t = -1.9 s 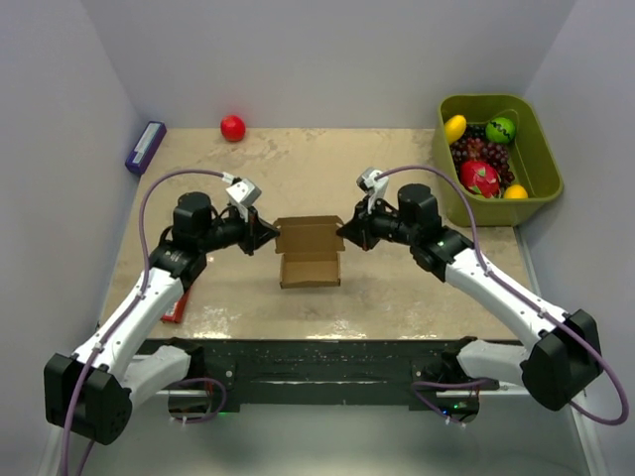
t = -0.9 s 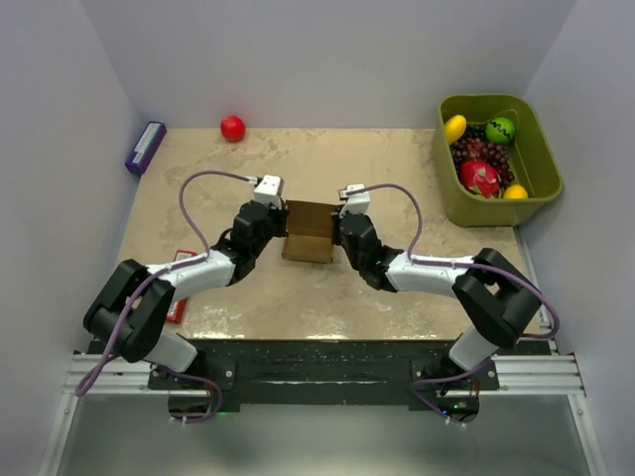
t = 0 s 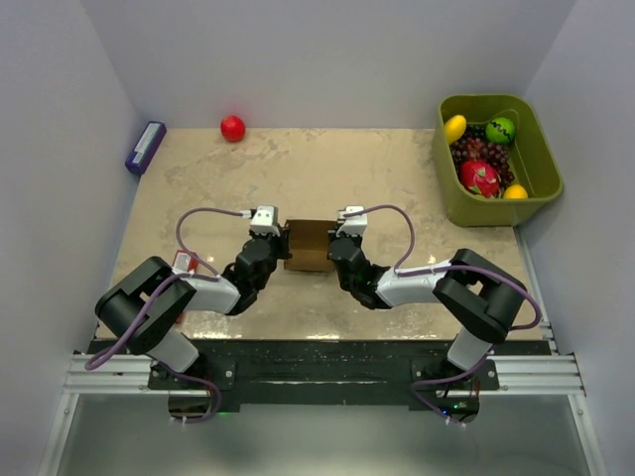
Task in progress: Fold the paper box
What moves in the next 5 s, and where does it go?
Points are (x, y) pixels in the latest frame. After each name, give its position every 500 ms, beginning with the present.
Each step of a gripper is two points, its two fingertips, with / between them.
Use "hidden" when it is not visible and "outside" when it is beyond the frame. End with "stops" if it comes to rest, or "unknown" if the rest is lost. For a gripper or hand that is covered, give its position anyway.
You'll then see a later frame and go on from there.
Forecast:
brown paper box: (310, 246) (312, 251) (316, 255) (315, 263) (311, 268) (309, 273) stops
robot's left gripper: (288, 228)/(288, 228) (291, 234)/(291, 234) (295, 241)/(295, 241) (293, 252)/(293, 252) (289, 257)/(289, 257) (280, 271)/(292, 274) (268, 274)/(295, 282) (273, 239)/(298, 242) (279, 249)/(301, 252) (278, 260)/(299, 263) (281, 261)/(297, 264)
robot's right gripper: (335, 231)/(335, 231) (336, 237)/(336, 237) (339, 242)/(339, 242) (335, 255)/(340, 256) (337, 258)/(364, 259) (329, 257)/(358, 257) (330, 254)/(358, 257) (327, 263)/(352, 267) (324, 268)/(345, 273) (329, 276)/(346, 280) (330, 277)/(343, 281)

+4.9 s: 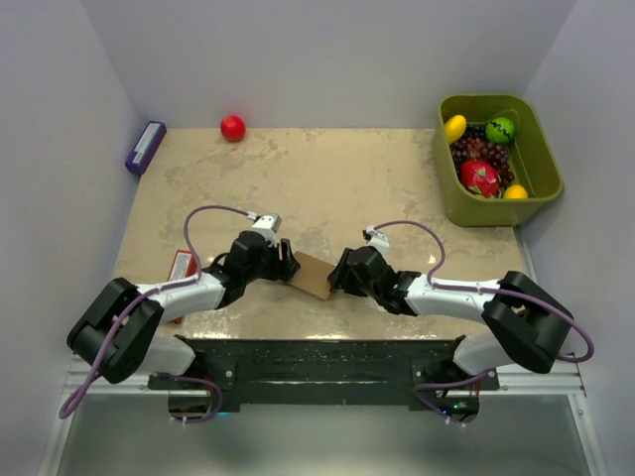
brown paper box: (311, 275) (309, 276) (309, 277) (309, 277) (307, 281) (307, 280) (313, 277) (314, 276) (313, 276) (305, 281) (303, 286)
robot's left gripper: (281, 261)/(298, 264) (282, 265)/(293, 266) (280, 264)/(291, 266) (274, 265)/(293, 268) (271, 252)/(297, 255) (267, 266)/(293, 267) (277, 270)/(299, 270) (295, 270)/(301, 270) (297, 268)/(303, 268) (287, 279)/(292, 276) (285, 283)/(290, 280)
robot's right gripper: (330, 277)/(344, 281) (331, 279)/(343, 282) (332, 279)/(343, 282) (330, 278)/(340, 281) (331, 278)/(334, 279) (333, 278)/(334, 278) (339, 279)/(339, 279) (340, 279)/(340, 279) (328, 269)/(349, 265) (284, 307)/(304, 286) (289, 312)/(306, 292)

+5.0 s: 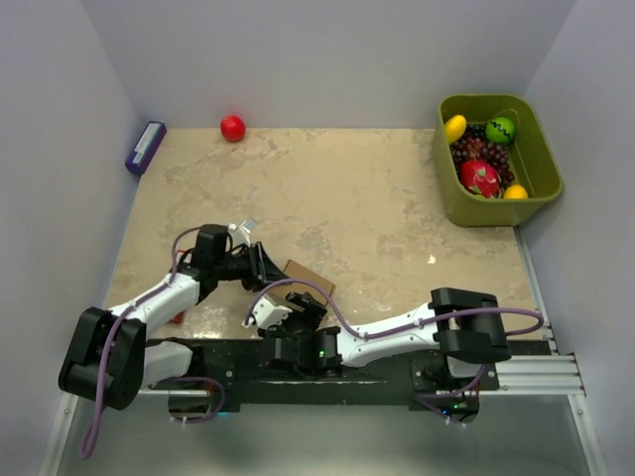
brown paper box: (303, 286) (301, 296) hidden hidden (320, 282) (316, 289) stops
robot's left gripper: (285, 283)/(290, 280) (284, 294)/(288, 290) (274, 288)/(289, 278) (240, 248)/(263, 249) (265, 248)/(283, 262) (284, 245)/(299, 262) (290, 248)/(300, 260) (294, 252)/(301, 261) (298, 258)/(301, 261) (302, 262)/(302, 262) (295, 261)/(299, 264)
robot's right gripper: (289, 312)/(306, 292) (301, 306)/(310, 295) (306, 301)/(309, 297) (322, 283)/(326, 279) (320, 292)/(322, 288) stops

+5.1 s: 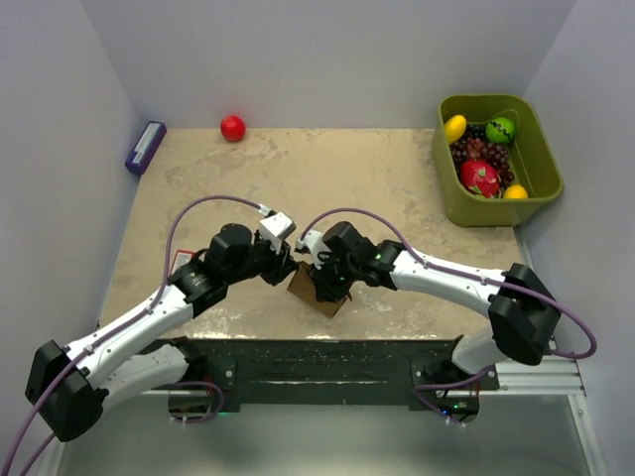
robot's left gripper: (293, 258)/(298, 264) (292, 259)/(300, 266) (294, 260)/(301, 267) (297, 261)/(302, 265) (299, 263)/(301, 264) (300, 262)/(300, 262) (298, 268)/(298, 268) stops
robot's right gripper: (319, 297)/(321, 293) (318, 298)/(320, 294) (318, 299)/(320, 295) (317, 300)/(320, 296) (318, 300)/(320, 296) (319, 296)/(322, 292) (321, 298)/(324, 295) (321, 299)/(323, 295) (320, 297)/(325, 290) (321, 296)/(329, 287) (325, 285)/(344, 268)

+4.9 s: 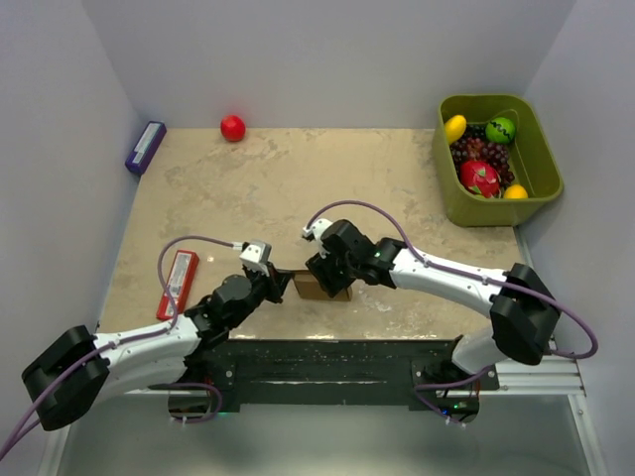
robot's left gripper: (291, 272)/(291, 272) (302, 272)/(302, 272) stops
robot's right gripper: (323, 286)/(339, 271) (337, 279)/(360, 264) (351, 279)/(364, 272) (355, 280)/(362, 276) (358, 279)/(359, 278) stops

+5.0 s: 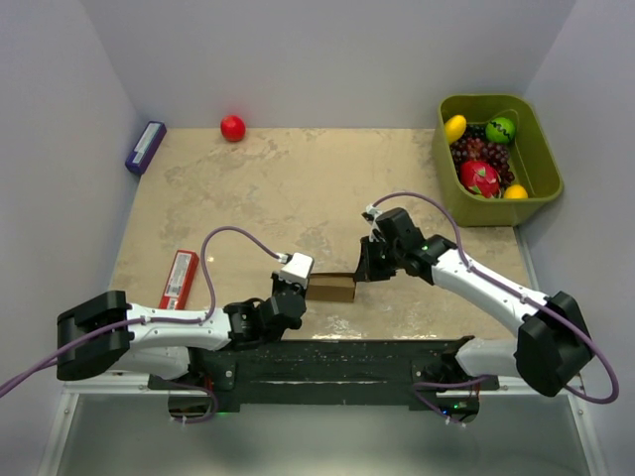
robot's right gripper: (354, 279)/(354, 279) (356, 278)/(356, 278) (355, 279)/(356, 279) (346, 269)/(366, 269) (347, 270)/(367, 275) (340, 276)/(362, 283) (345, 275)/(364, 285) (346, 277)/(364, 287) (348, 278)/(366, 288) (351, 280)/(367, 289) (353, 282)/(364, 288)

